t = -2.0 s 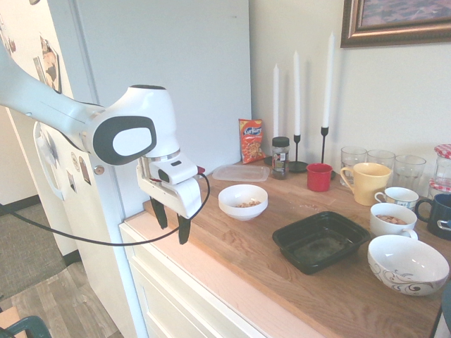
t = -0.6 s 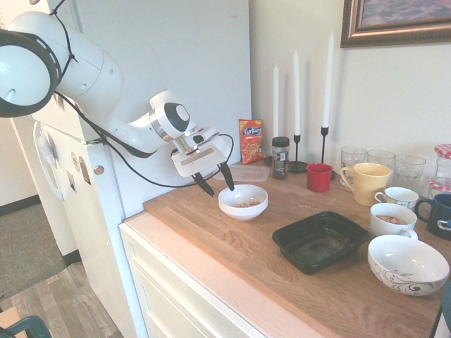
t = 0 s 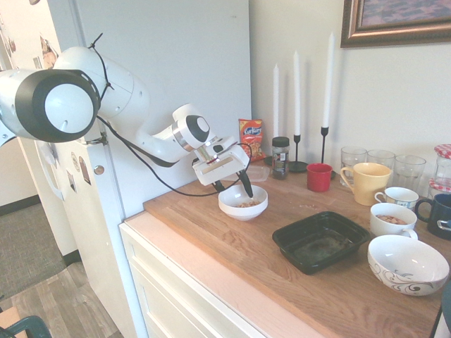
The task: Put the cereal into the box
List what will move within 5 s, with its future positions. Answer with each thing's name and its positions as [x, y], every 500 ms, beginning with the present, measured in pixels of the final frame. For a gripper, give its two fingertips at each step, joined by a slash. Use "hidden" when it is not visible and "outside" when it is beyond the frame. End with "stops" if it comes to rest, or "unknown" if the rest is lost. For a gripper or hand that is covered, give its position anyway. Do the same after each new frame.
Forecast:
small white bowl: [243, 202] [245, 202] [252, 204] [258, 204] [261, 197] [265, 188] [279, 176] [295, 172] [303, 176] [310, 183] [313, 188]
ring-shaped cereal: [247, 206] [249, 206] [256, 207] [262, 206] [265, 200] [269, 191] [281, 179] [296, 177] [303, 183] [309, 190] [311, 196]
gripper: [251, 195]/[234, 202] [257, 198]/[240, 204] [253, 202]/[243, 206] [250, 205]/[249, 205] [250, 204]/[249, 204] [254, 188]/[252, 188] [269, 171]/[268, 171] [280, 169]/[279, 169] [294, 170]/[293, 169] [293, 169]/[292, 168] [300, 170]/[299, 168]

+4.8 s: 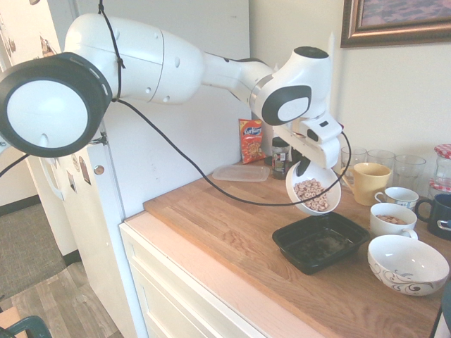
ring-shaped cereal: [311, 195] [309, 196] [311, 198] [314, 198] [317, 205] [320, 218] [322, 225] [322, 227] [322, 229] [321, 234] [321, 234]
gripper: [301, 174]/[300, 173] [301, 172]/[300, 171] [306, 173]/[305, 172] [310, 172]/[309, 170] [310, 163]/[309, 161] [312, 167]/[312, 165] [313, 163]/[313, 161] [317, 163]/[317, 161] [316, 166]/[316, 164] [312, 164]/[312, 162] [318, 163]/[318, 161]

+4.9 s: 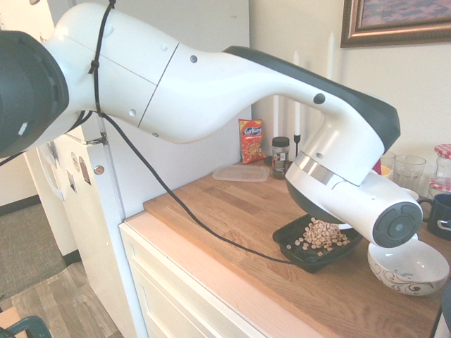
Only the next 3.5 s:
small white bowl: [314, 190] [288, 162] [264, 165] [262, 172] [262, 190] [261, 196] stops
gripper: [317, 162]/[317, 160] [284, 144]/[284, 142] [252, 157]/[251, 156] [250, 171]/[248, 171] [250, 190]/[248, 191] [249, 197]/[248, 197] [248, 198]/[244, 199] [249, 180]/[234, 180]

